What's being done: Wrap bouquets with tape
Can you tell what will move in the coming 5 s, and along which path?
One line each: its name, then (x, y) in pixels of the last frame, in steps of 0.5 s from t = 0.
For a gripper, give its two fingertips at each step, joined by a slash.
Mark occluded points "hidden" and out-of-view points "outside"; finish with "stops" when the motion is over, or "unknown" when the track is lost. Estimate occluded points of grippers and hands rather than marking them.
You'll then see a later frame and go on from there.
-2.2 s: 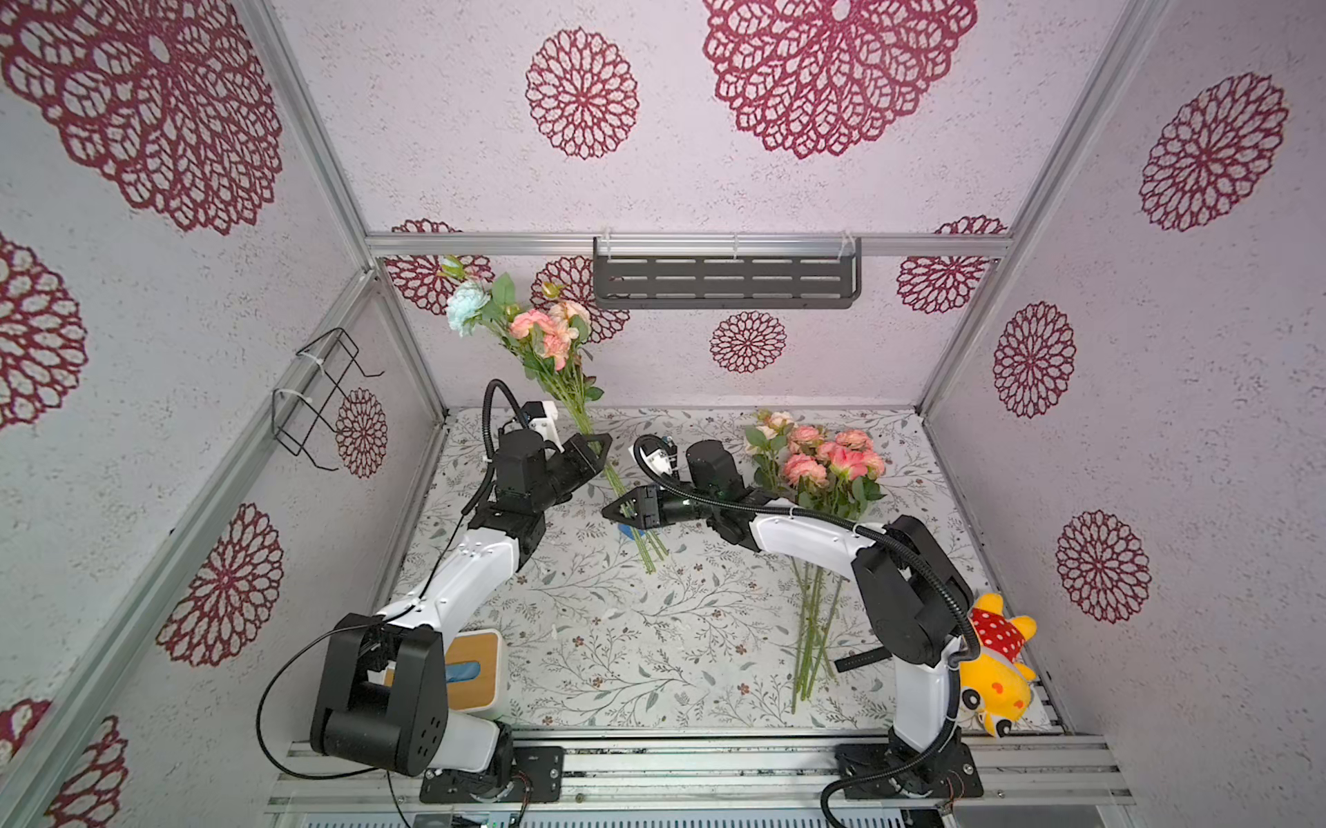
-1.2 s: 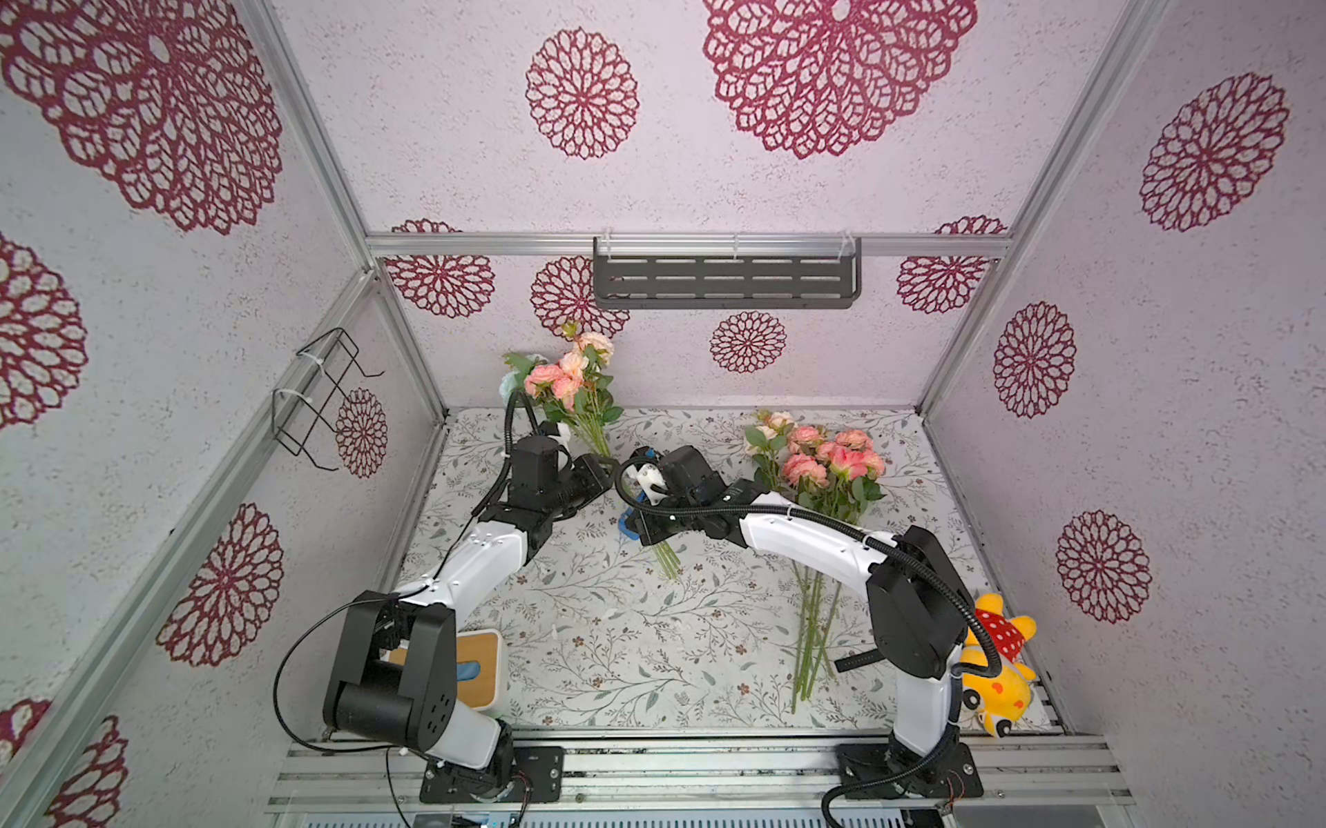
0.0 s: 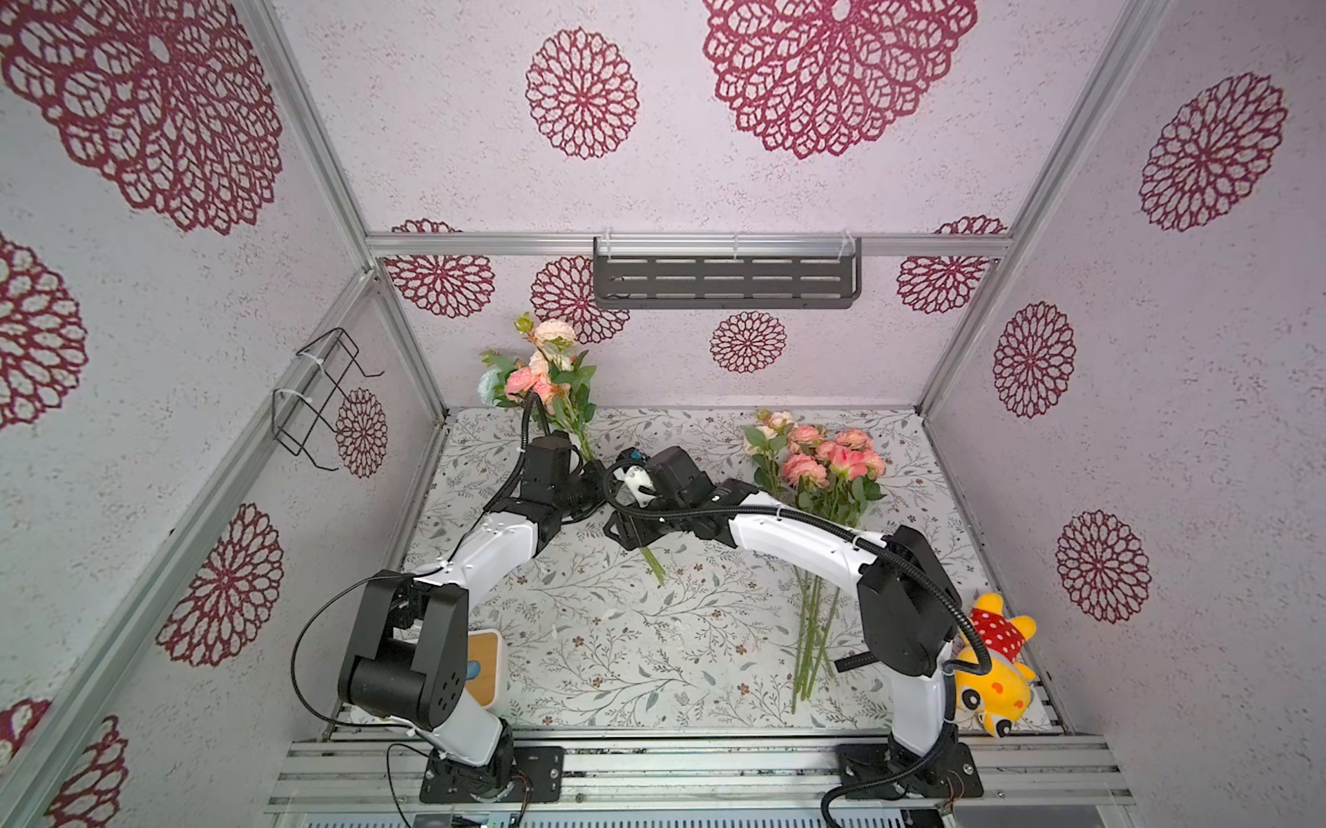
pink and blue flower bouquet: (561, 414) (562, 409) (563, 405) (563, 402) (563, 406) (569, 405) (574, 389) (574, 385) (571, 392) (560, 403) (562, 402)
robot's left gripper: (620, 481)/(623, 479) (627, 460)/(630, 458) (626, 455)/(629, 450) (613, 461)/(622, 452) (614, 465)/(617, 462) (617, 470)/(619, 469) (622, 456)/(623, 454) (625, 444)/(625, 443) (619, 455)/(625, 448) (615, 466)/(623, 459) (617, 468)/(619, 466)
robot's right gripper: (607, 529)/(634, 516) (614, 508)/(626, 508) (612, 516)/(613, 516) (624, 516)/(626, 515) (627, 520)/(629, 519) (618, 527)/(638, 516) (621, 509)/(639, 506) (623, 506)/(625, 506) (626, 511)/(630, 510) stops

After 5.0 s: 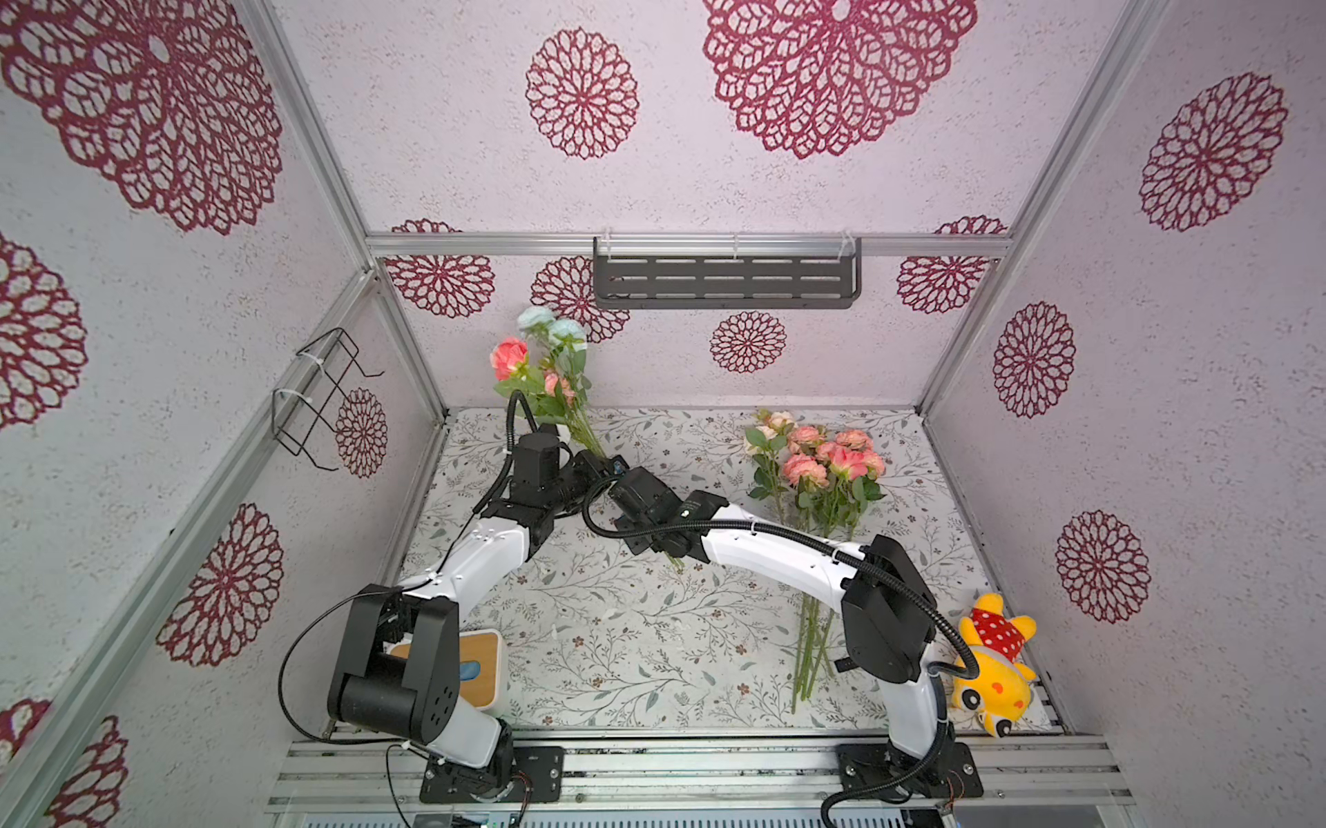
pink and blue flower bouquet: (561, 402) (572, 406) (568, 384) (564, 387) (579, 400) (572, 405) (575, 398) (570, 415) (550, 444) (531, 473) (517, 493)
robot's left gripper: (617, 468)/(619, 465) (616, 472)/(618, 469) (618, 453)/(620, 451) (614, 455)/(620, 448) (613, 465)/(625, 454) (621, 477)/(630, 469) (624, 478)/(626, 475) (612, 496)/(615, 493) (556, 528)/(560, 525) (537, 567)/(541, 564) (528, 571)/(532, 569)
robot's right gripper: (634, 517)/(638, 514) (620, 523)/(643, 513) (613, 504)/(624, 504) (619, 508)/(621, 507) (635, 514)/(637, 513) (631, 518)/(634, 517) (630, 521)/(633, 520) (622, 530)/(650, 512) (635, 506)/(665, 490) stops

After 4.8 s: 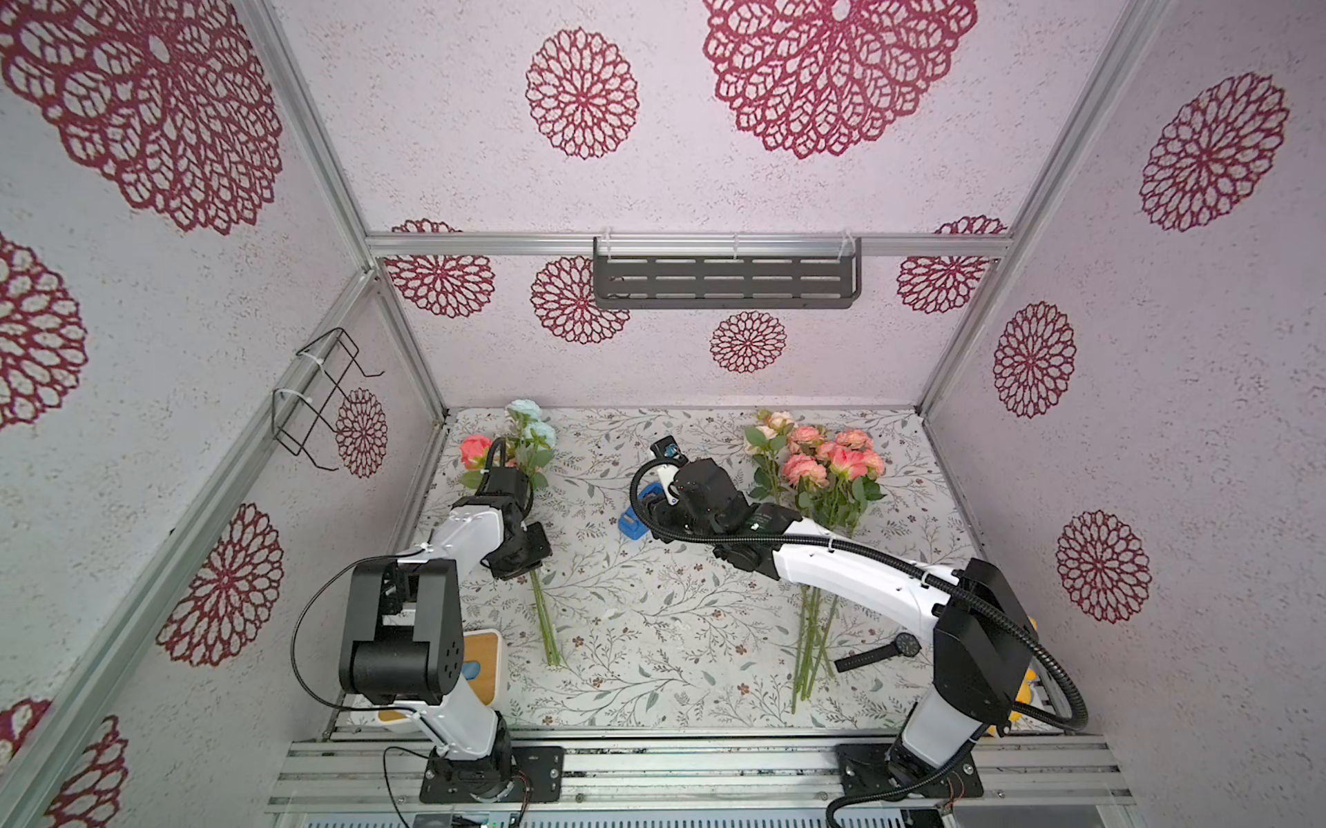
robot's left gripper: (530, 568)/(535, 566) (528, 578)/(534, 575) (509, 582)/(545, 565) (495, 499)/(545, 475) (595, 467)/(643, 459) (643, 486)/(688, 483) (659, 486)/(705, 485) (619, 508)/(664, 510) (627, 506)/(660, 506) (633, 511)/(658, 507) (618, 508)/(662, 505)
robot's right gripper: (640, 502)/(670, 486) (642, 501)/(672, 486) (644, 499)/(675, 484) (709, 468)/(755, 465) (774, 482)/(826, 490) (820, 525)/(866, 548) (823, 536)/(866, 563) (823, 532)/(867, 557) stops

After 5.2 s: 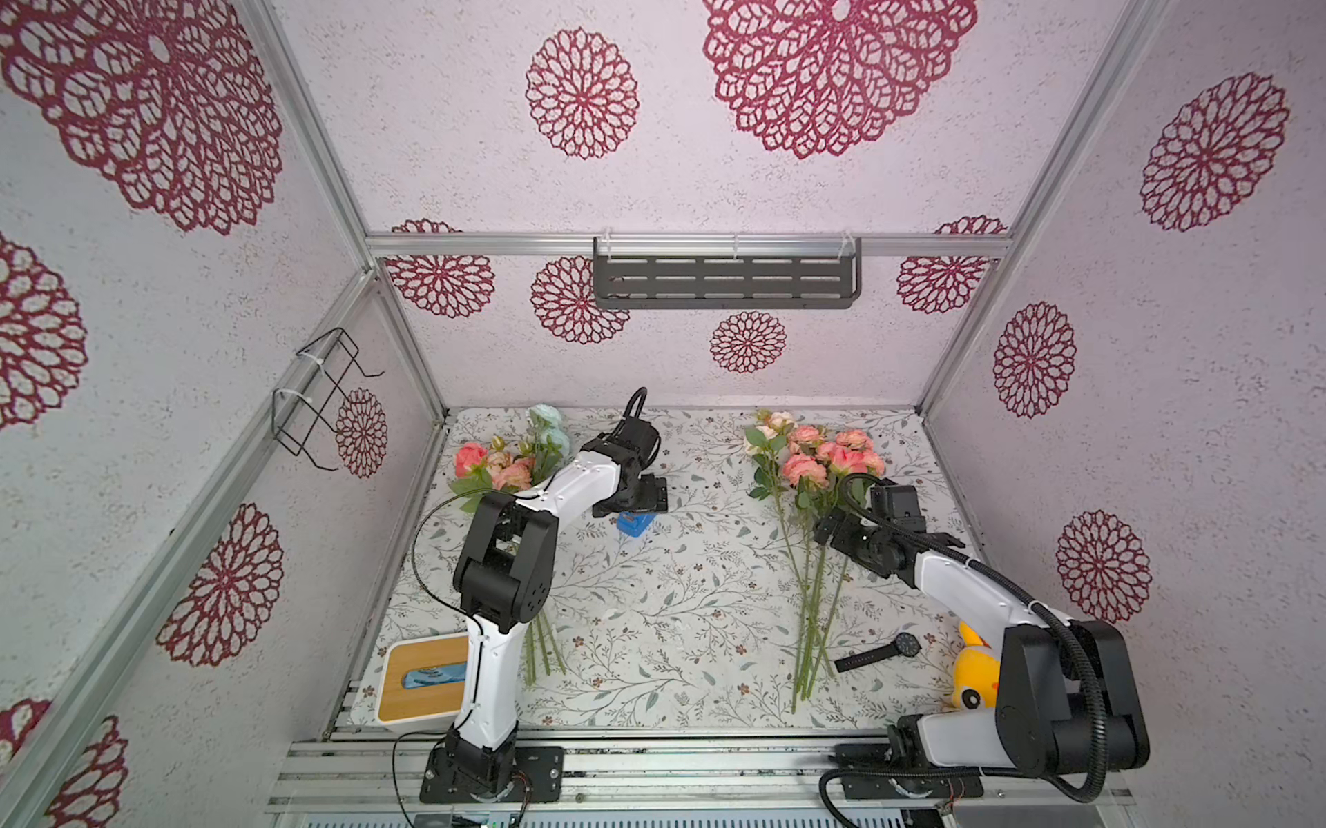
robot's left gripper: (611, 510)/(657, 506) (626, 516)/(666, 505) (657, 528)/(697, 515) (663, 521)/(703, 506) (657, 477)/(704, 467) (694, 488)/(738, 482) (701, 490)/(743, 484) (739, 507)/(764, 506) (763, 523)/(767, 523) stops
robot's right gripper: (816, 527)/(859, 551) (816, 528)/(859, 550) (816, 528)/(859, 550) (816, 529)/(860, 552) (818, 544)/(866, 564) (801, 553)/(845, 572) (785, 556)/(832, 570) (793, 551)/(838, 570) (801, 550)/(843, 574) (788, 542)/(828, 563) (769, 543)/(813, 558)

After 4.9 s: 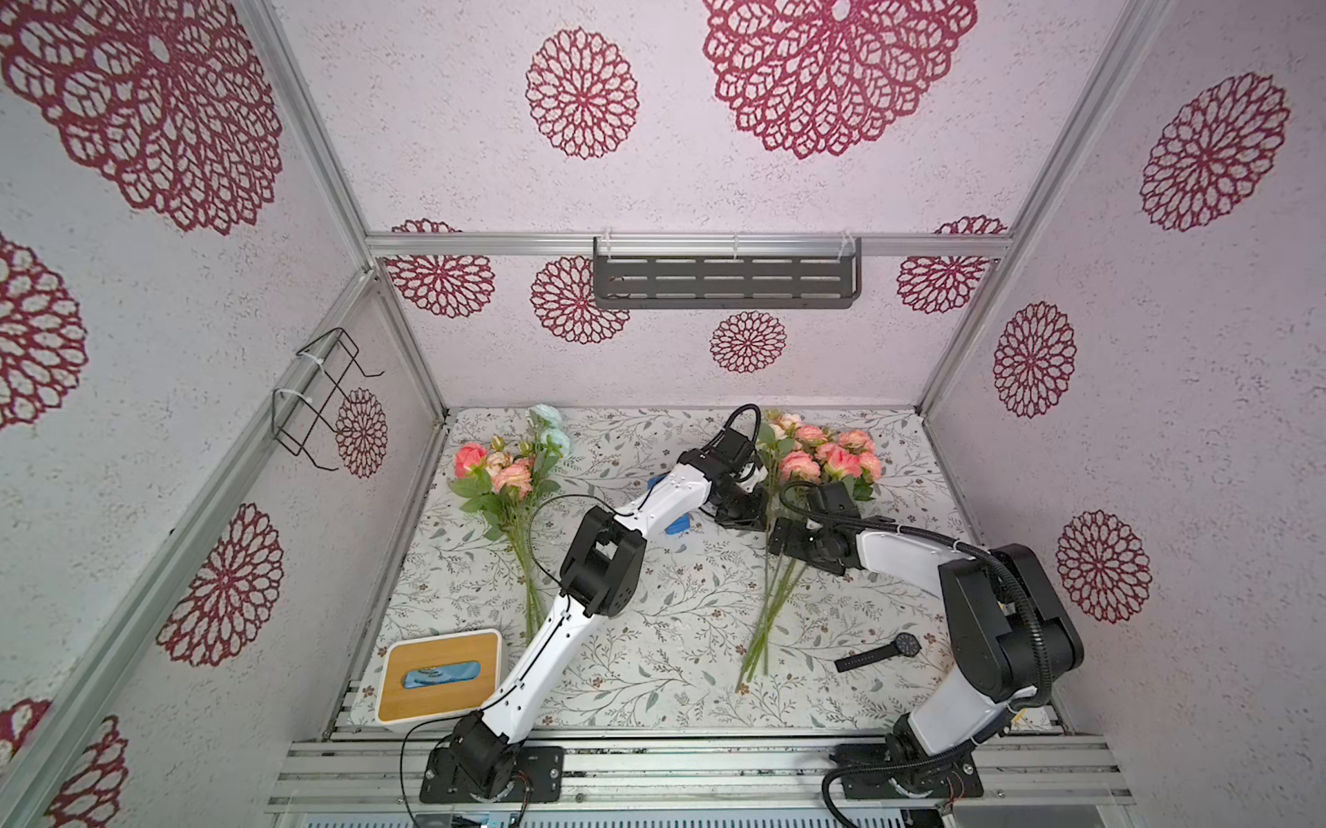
pink flower bouquet: (806, 501) (804, 503) (804, 503) (798, 505) (781, 506) (771, 507) (771, 507) (771, 507) (768, 508) (756, 514) (757, 529)
robot's left gripper: (769, 529)/(771, 529) (768, 530)/(769, 530) (769, 530)/(769, 530) (735, 505)/(736, 505) (732, 504)/(736, 503) (725, 509)/(764, 507) (735, 532)/(778, 544) (734, 541)/(774, 563) (740, 550)/(754, 560) (714, 553)/(717, 556) (709, 560)/(711, 563)
robot's right gripper: (770, 543)/(814, 558) (769, 546)/(809, 564) (772, 551)/(806, 558) (775, 561)/(783, 563) (735, 557)/(758, 567) (777, 539)/(808, 555) (826, 548)/(856, 568) (833, 548)/(862, 568) (836, 543)/(865, 563) (827, 517)/(854, 535) (806, 507)/(832, 522)

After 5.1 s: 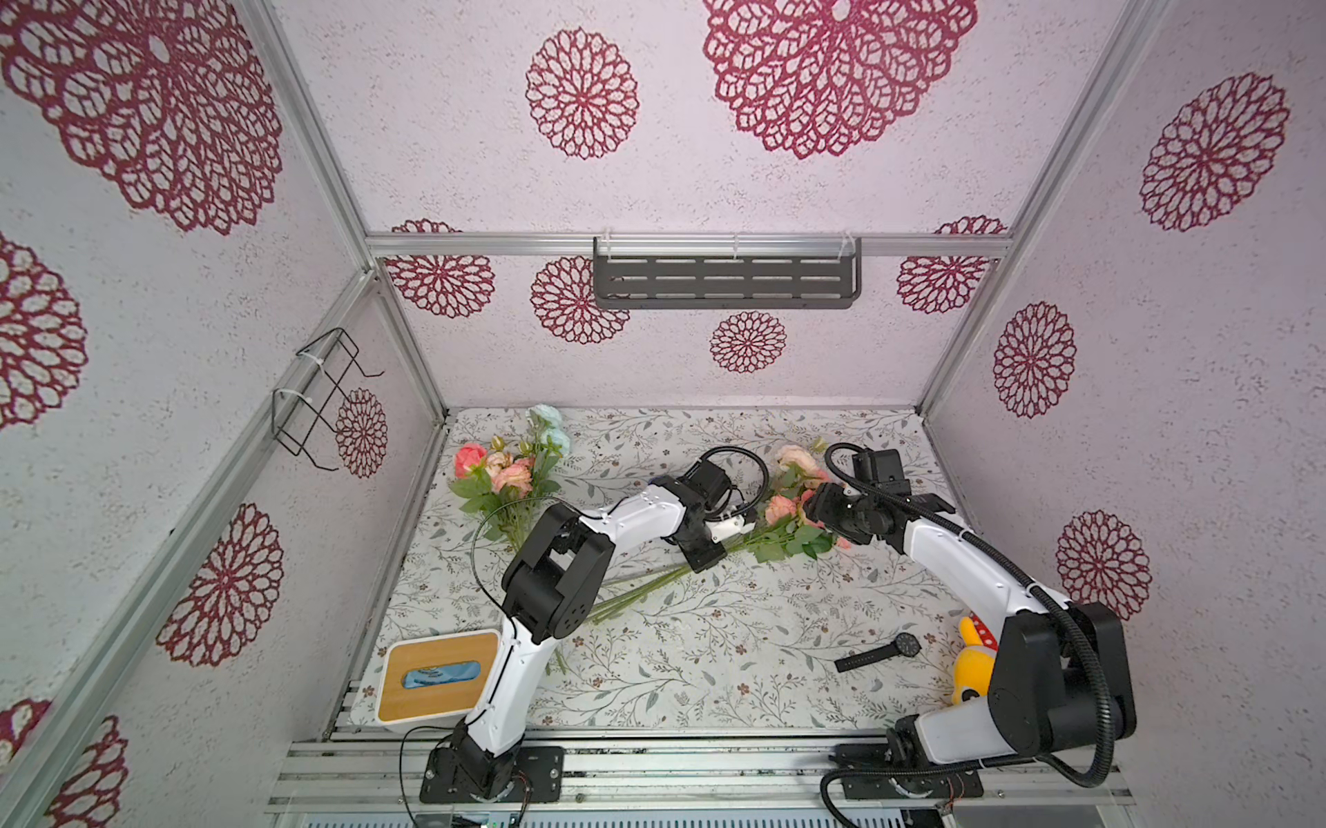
robot's left gripper: (712, 561)/(714, 564) (713, 554)/(715, 559) (708, 549)/(718, 565) (704, 554)/(708, 561) (705, 551)/(710, 558) (694, 538)/(710, 561) (666, 475)/(710, 498) (641, 493)/(664, 482) (645, 518)/(660, 508) stops
robot's right gripper: (806, 506)/(832, 520) (803, 504)/(829, 519) (803, 500)/(829, 514) (802, 501)/(829, 515) (799, 502)/(826, 515) (790, 501)/(824, 517) (754, 480)/(797, 487) (689, 487)/(714, 489) (670, 491)/(683, 493) (664, 496)/(675, 498) (666, 500)/(677, 503)

